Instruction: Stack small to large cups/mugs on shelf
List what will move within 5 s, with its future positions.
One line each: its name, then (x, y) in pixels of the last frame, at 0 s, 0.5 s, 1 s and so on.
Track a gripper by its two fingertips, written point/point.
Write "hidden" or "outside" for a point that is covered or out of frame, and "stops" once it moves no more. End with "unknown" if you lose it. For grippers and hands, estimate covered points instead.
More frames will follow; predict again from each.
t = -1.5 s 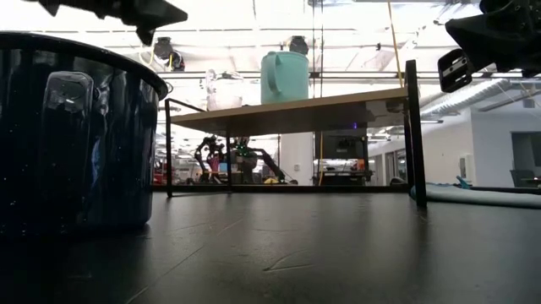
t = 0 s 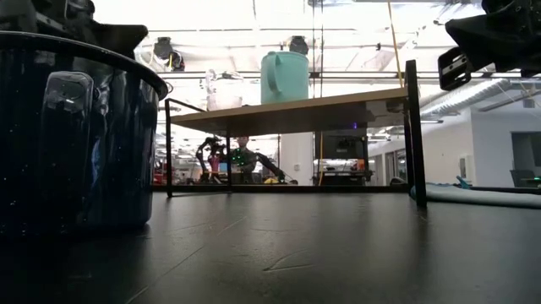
left gripper: (146, 31)/(120, 63) (63, 46)/(122, 27) (51, 48)/(109, 32) (57, 57)/(109, 46) (64, 56)/(111, 50) (73, 46)/(115, 48) (88, 23)/(123, 39) (90, 11)/(123, 22) (98, 0)/(124, 2) (116, 26)/(144, 19) (128, 46)/(158, 37)

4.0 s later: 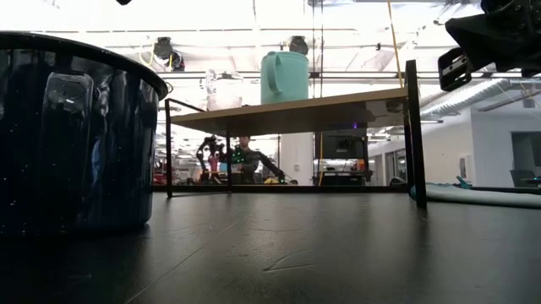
dark blue enamel mug: (63, 133) (63, 133) (63, 133) (63, 133) (63, 133) (63, 133) (63, 133) (67, 134) (86, 132) (174, 79) (259, 13)
left gripper: (98, 0)/(124, 2) (116, 26)/(144, 19) (128, 46)/(158, 37) (101, 24)/(142, 59) (99, 40)/(151, 71) (122, 76)/(166, 83) (141, 90)/(170, 89) (148, 90)/(173, 87) (159, 85)/(183, 80) (217, 44)/(238, 40) (275, 0)/(292, 0)

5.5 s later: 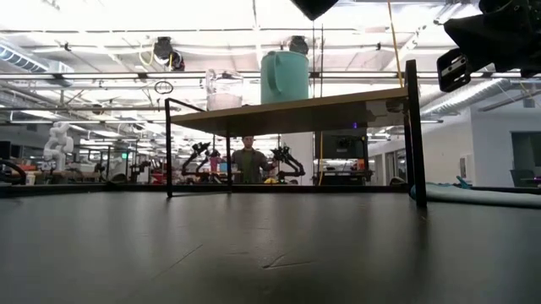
dark blue enamel mug: (306, 0) (293, 0) (280, 0) (288, 0) (306, 0) (309, 0) (311, 0) (313, 0) (308, 0) (292, 6) (292, 43)

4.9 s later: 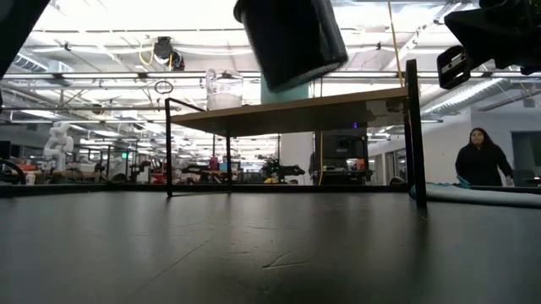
dark blue enamel mug: (290, 32) (300, 89) (297, 102) (294, 115) (295, 136) (297, 148) (312, 147) (308, 150) (305, 152) (290, 150) (278, 151)
left gripper: outside (298, 52)/(310, 49) (298, 64)/(312, 61) (298, 76)/(314, 72) (304, 98)/(321, 93) (308, 110)/(324, 104) (318, 107)/(333, 101) (311, 111)/(328, 106) (304, 114)/(323, 111) (295, 115)/(314, 112) (292, 117)/(311, 114)

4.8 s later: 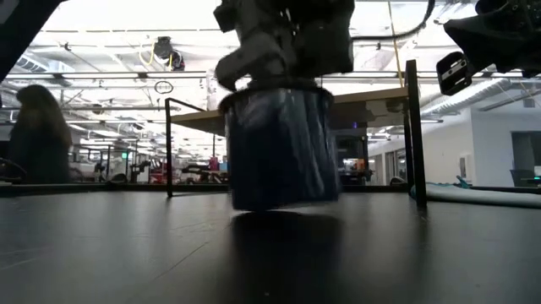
dark blue enamel mug: (280, 148) (275, 155) (275, 155) (271, 155) (268, 154) stops
left gripper: (290, 116)/(308, 113) (294, 119)/(315, 117) (291, 119)/(320, 117) (280, 78)/(309, 78) (270, 38)/(298, 40) (261, 5)/(289, 9) outside outside outside outside (140, 13)/(125, 50)

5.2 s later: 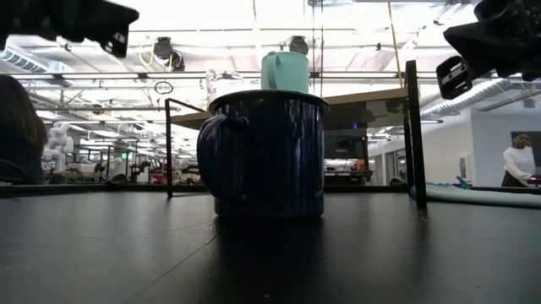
left gripper: (138, 14)/(122, 55) (132, 51)/(115, 84) (124, 72)/(112, 100) (123, 72)/(112, 99) (122, 72)/(112, 99) (122, 72)/(111, 99) (121, 74)/(111, 101) (120, 75)/(111, 102) (120, 77)/(111, 104) (119, 82)/(110, 107) (118, 87)/(109, 111)
right gripper: (444, 32)/(443, 92) (444, 35)/(443, 94) (444, 34)/(443, 92) (445, 26)/(442, 87) (446, 18)/(441, 82) (443, 9)/(436, 70) (421, 0)/(411, 34) (390, 0)/(381, 6) (380, 0)/(372, 7) outside outside

